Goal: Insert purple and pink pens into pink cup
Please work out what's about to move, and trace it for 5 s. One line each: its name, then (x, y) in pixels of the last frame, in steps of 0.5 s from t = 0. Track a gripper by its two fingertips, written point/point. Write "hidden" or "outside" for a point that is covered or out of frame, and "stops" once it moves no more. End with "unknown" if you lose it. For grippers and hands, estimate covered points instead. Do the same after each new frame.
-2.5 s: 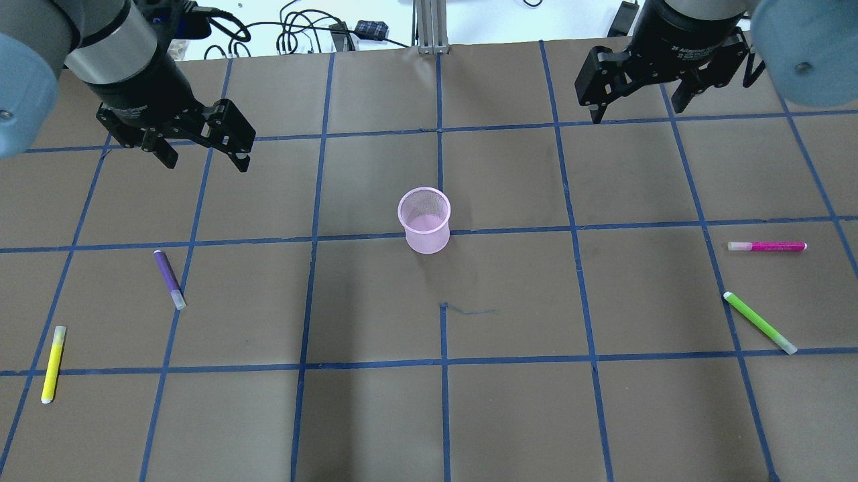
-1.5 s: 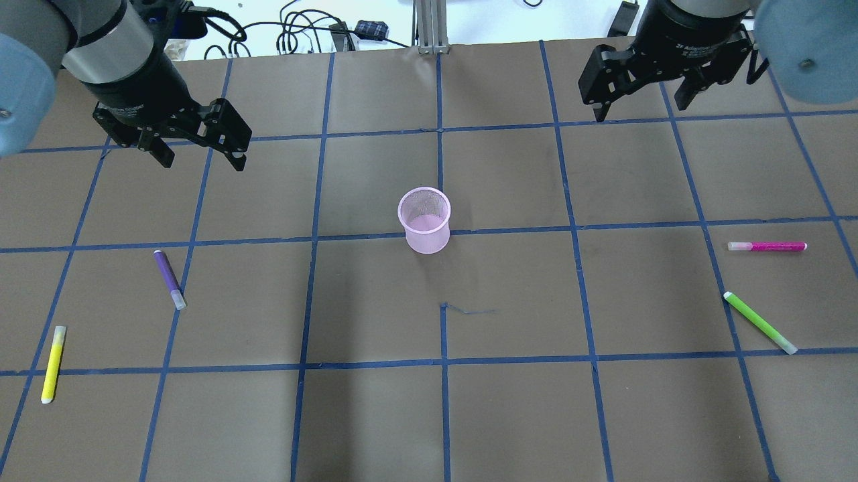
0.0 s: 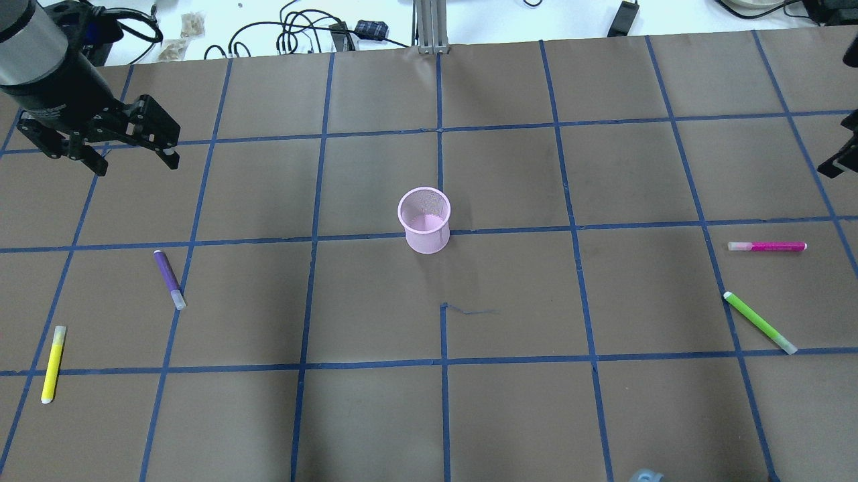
purple pen: (169, 280) (169, 280) (169, 280) (169, 280) (169, 280) (169, 280) (169, 280) (169, 280) (169, 280) (167, 277) (158, 259)
pink pen: (767, 246) (767, 246) (767, 246) (767, 246) (767, 246) (767, 246) (767, 246) (767, 246) (773, 237) (777, 204) (736, 163)
robot's left gripper: (109, 172)/(175, 166) (68, 183)/(131, 176) (71, 199)/(129, 189) (71, 212)/(126, 198) (100, 232)/(150, 214) (105, 238)/(154, 221) (119, 256)/(167, 238) (133, 264)/(175, 247) (144, 265)/(175, 252) (157, 262)/(171, 256) (154, 245)/(162, 241)
robot's right gripper: (837, 168)/outside (851, 197)/(857, 150) (839, 223)/(823, 175) (814, 248)/(794, 206) (816, 257)/(797, 218) (820, 259)/(804, 223) (814, 258)/(801, 229) (809, 250)/(803, 236) (812, 241)/(808, 232) (829, 204)/(826, 195) (791, 161)/(788, 152)

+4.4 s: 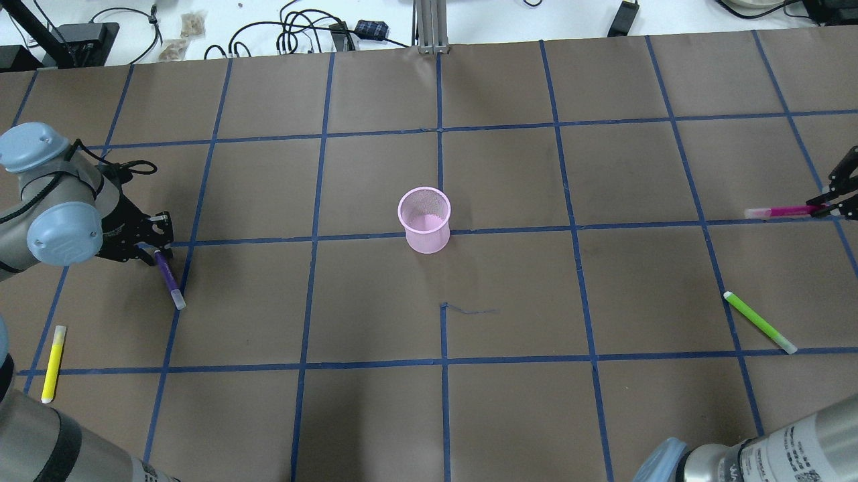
purple pen: (169, 280) (160, 262) (128, 226) (97, 202) (94, 200) (103, 202) (106, 205) stops
pink pen: (784, 212) (743, 171) (674, 152) (588, 149) (514, 153) (478, 169) (466, 179) hidden hidden hidden (430, 220)
robot's left gripper: (152, 264)/(173, 255) (158, 252)/(166, 248) (115, 200)/(124, 196) (76, 171)/(86, 167) (84, 174)/(95, 170) (92, 175)/(103, 172) (96, 179)/(107, 175) stops
robot's right gripper: (828, 213)/(824, 204) (805, 166)/(802, 156) (718, 152)/(716, 142) (626, 151)/(625, 141) (550, 154)/(551, 144) (514, 170)/(514, 160) (494, 181)/(493, 171) (470, 181)/(468, 171) (465, 189)/(463, 180) (463, 199)/(459, 178) (470, 193)/(461, 141)

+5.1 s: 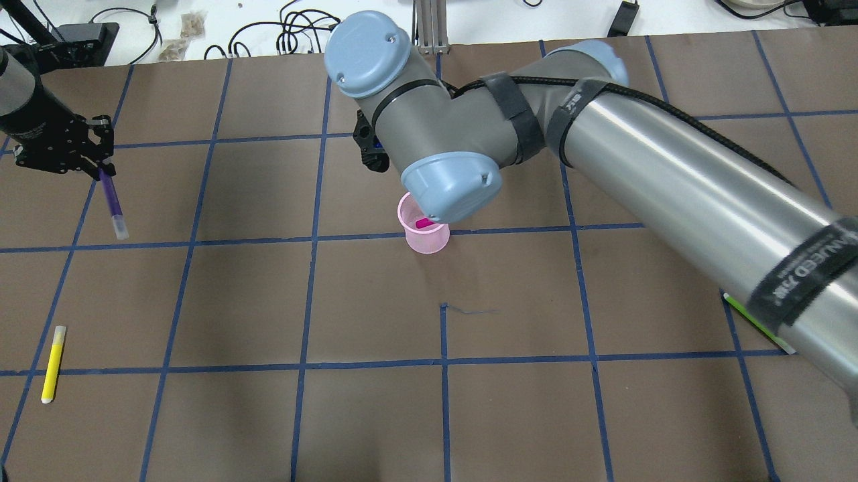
purple pen: (113, 202) (178, 168) (260, 146) (325, 146) (371, 161) (403, 167) (410, 180) (418, 193) (420, 200) (421, 204) (421, 213)
robot's left gripper: (103, 177)/(114, 173) (158, 137)/(169, 134) (252, 112)/(262, 108) (310, 112)/(320, 108) (355, 126)/(364, 123) (383, 129)/(393, 125) (396, 138)/(405, 135) (400, 153)/(410, 150) (401, 164)/(410, 161) (400, 167)/(411, 164) (383, 170)/(428, 157)
robot's right gripper: (475, 186)/(467, 134) (532, 158)/(537, 100) (585, 142)/(605, 84) (576, 145)/(626, 104) (560, 130)/(627, 113) (561, 131)/(632, 124) (561, 136)/(632, 129) stops

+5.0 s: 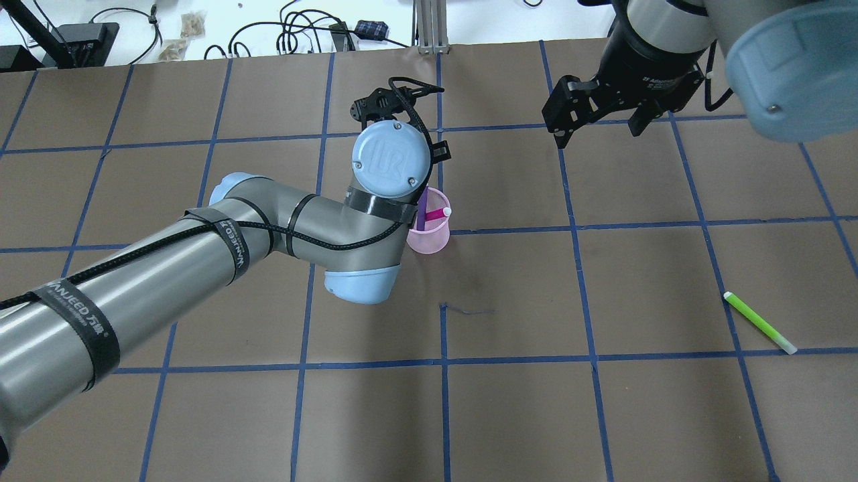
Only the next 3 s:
robot's left gripper: (385, 170)/(426, 158) (364, 158)/(414, 143) (316, 157)/(368, 147) (234, 168)/(291, 160) (179, 175)/(243, 175) (183, 183)/(249, 179) (185, 189)/(251, 183)

